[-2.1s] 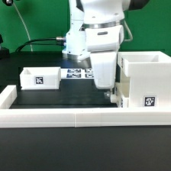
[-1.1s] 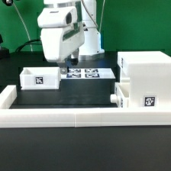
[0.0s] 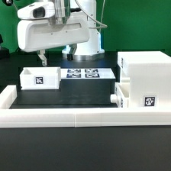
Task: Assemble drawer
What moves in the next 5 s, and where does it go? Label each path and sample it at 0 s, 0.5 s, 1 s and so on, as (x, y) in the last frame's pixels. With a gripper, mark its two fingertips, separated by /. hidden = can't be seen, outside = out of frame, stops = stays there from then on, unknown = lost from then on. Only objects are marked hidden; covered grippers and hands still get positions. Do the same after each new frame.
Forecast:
small white drawer with knob: (40, 78) (40, 78) (40, 78) (40, 78) (40, 79) (42, 75) (46, 69) (48, 67) (50, 67) (61, 69) (70, 71)
gripper: (48, 65)/(68, 61) (48, 66)/(71, 62) (48, 75)/(70, 73) (46, 81)/(67, 79) (52, 80)/(57, 80) (55, 80)/(56, 80) (62, 68)/(63, 68) (62, 67)/(64, 67) (63, 66)/(64, 66) (65, 68)/(66, 68) (72, 70)/(72, 69)

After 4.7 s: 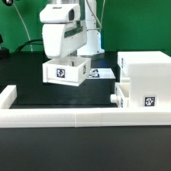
small white drawer with knob: (67, 71) (72, 72) (82, 74) (91, 78) (95, 81) (101, 82) (106, 81) (108, 81) (113, 81) (118, 81) (118, 81)
gripper: (70, 68)/(70, 68) (72, 70)/(72, 70) (79, 71)/(79, 71) (85, 75)/(85, 74) (89, 77)/(89, 77) (91, 79)/(91, 78) (96, 78)/(96, 77) (101, 78)/(101, 78) (102, 78)/(102, 78) (108, 78)/(107, 77) (108, 76)/(106, 72)

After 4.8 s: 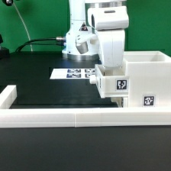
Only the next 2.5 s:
small white drawer with knob: (118, 81) (118, 81) (118, 81) (118, 81) (126, 81) (138, 80)
gripper: (108, 78)/(107, 76) (107, 68)/(104, 61) (90, 59)/(88, 53) (81, 73)/(80, 65) (91, 82)/(92, 71) (111, 81)/(112, 70)

